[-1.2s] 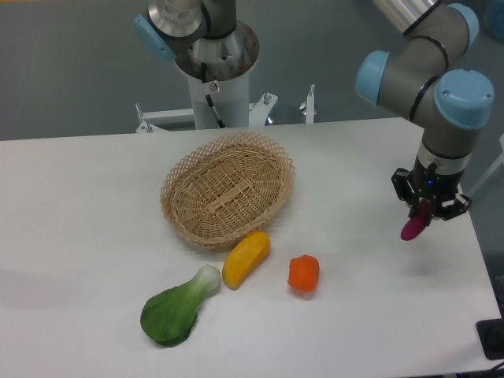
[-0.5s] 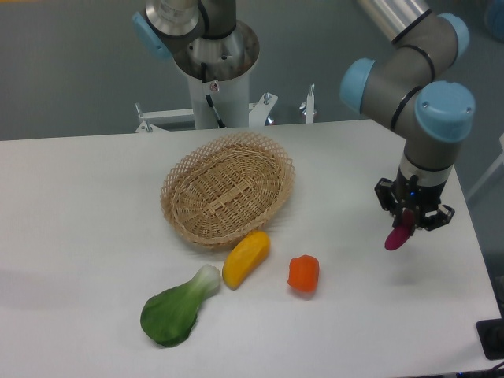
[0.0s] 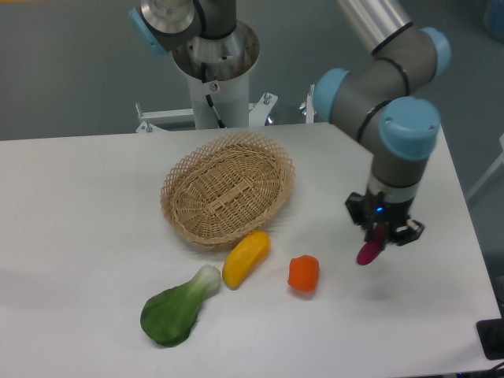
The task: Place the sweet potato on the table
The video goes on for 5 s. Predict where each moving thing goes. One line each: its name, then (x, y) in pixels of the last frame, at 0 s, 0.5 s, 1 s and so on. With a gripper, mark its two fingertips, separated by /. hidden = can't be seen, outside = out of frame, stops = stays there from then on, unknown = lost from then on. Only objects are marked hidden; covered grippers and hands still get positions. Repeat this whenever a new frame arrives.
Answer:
purple sweet potato: (373, 244) (292, 270) (216, 264) (158, 251) (129, 247) (124, 248) (130, 254) stops
gripper: (384, 246)/(368, 237) (303, 269)/(288, 260) (208, 273)/(197, 262) (159, 256)/(150, 245) (119, 249)/(112, 239) (116, 254)/(96, 226) (122, 261)/(99, 233) (222, 261)/(186, 240) (316, 248)/(278, 229) (385, 233)/(345, 212) (420, 214)/(381, 191)

